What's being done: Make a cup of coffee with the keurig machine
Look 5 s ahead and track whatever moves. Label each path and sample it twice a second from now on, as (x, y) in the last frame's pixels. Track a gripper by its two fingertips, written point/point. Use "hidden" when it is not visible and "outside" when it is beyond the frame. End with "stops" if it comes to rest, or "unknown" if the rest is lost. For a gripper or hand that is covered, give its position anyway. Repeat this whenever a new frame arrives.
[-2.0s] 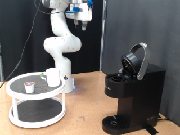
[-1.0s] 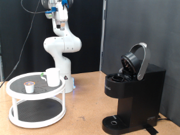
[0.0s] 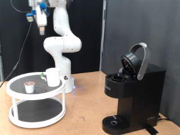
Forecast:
white coffee pod with orange-rimmed top: (30, 87) (30, 87) (30, 87) (30, 87) (30, 87) (30, 87) (30, 87) (30, 87) (30, 87) (30, 87) (32, 84)
gripper: (40, 31)/(41, 34) (31, 32)/(31, 35) (29, 36)/(31, 38) (28, 49)/(29, 52) (29, 62)/(30, 67) (31, 71)/(31, 76) (29, 77)/(29, 82) (28, 81)/(28, 87) (29, 83)/(29, 89) (30, 85)/(30, 89) (33, 82)/(33, 85)

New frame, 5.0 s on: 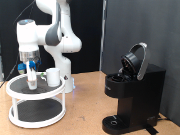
white coffee pod with orange-rimmed top: (32, 84) (31, 74) (49, 68) (62, 63) (80, 52) (94, 48) (109, 48) (108, 53) (111, 65) (115, 69) (116, 72)
gripper: (33, 82)/(33, 85) (31, 72)/(32, 75) (48, 67)/(49, 69) (63, 62)/(64, 63) (78, 52)/(80, 52) (92, 47)/(95, 48) (107, 46)/(110, 47) (106, 51)/(109, 52) (108, 64)/(111, 66) (114, 67)/(118, 69) (115, 70)/(118, 72)

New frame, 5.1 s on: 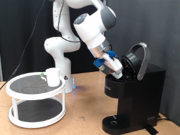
white coffee pod with orange-rimmed top: (116, 73) (117, 74) (117, 75) (117, 75) (117, 75) (117, 75) (117, 75) (117, 75) (117, 76) (118, 78) (118, 78)
gripper: (114, 71)/(118, 73) (114, 73)/(117, 76) (113, 74)/(117, 78) (113, 72)/(119, 77) (110, 62)/(117, 65) (109, 63)/(115, 67) (111, 65)/(117, 70) (112, 67)/(119, 72) (113, 67)/(119, 72) (114, 66)/(122, 70) (113, 66)/(120, 70)

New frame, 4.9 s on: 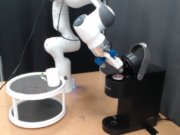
gripper: (114, 66)/(121, 70) (109, 63)/(114, 66) (107, 57)/(111, 59) (106, 43)/(109, 44) (111, 37)/(113, 37) (125, 28)/(131, 29) (128, 26)/(133, 28) (139, 23)/(146, 24) (152, 25)/(161, 25) (160, 30)/(170, 30) (161, 34)/(171, 35)

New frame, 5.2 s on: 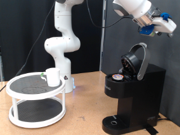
black Keurig lid with silver handle: (136, 61) (136, 61) (136, 61) (136, 61) (135, 61) (130, 63) (126, 67) (125, 71) (124, 75) stops
gripper: (160, 34)/(170, 36) (160, 37)/(163, 38) (158, 41)/(158, 41) (152, 41)/(152, 41) (147, 45)/(147, 45) (136, 43)/(136, 43) (120, 50)/(120, 50) (111, 64)/(111, 64) (108, 72)/(108, 72) (110, 72)/(110, 72) (110, 65)/(110, 65)

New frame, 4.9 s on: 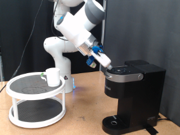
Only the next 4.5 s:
gripper: (110, 68)/(110, 68) (110, 55)/(110, 55) (103, 53)/(103, 53) (88, 51)/(88, 51) (82, 50)/(82, 50) (65, 49)/(65, 49) (59, 50)/(59, 50) (44, 50)/(44, 50) (40, 50)/(40, 50) (39, 58)/(39, 58)

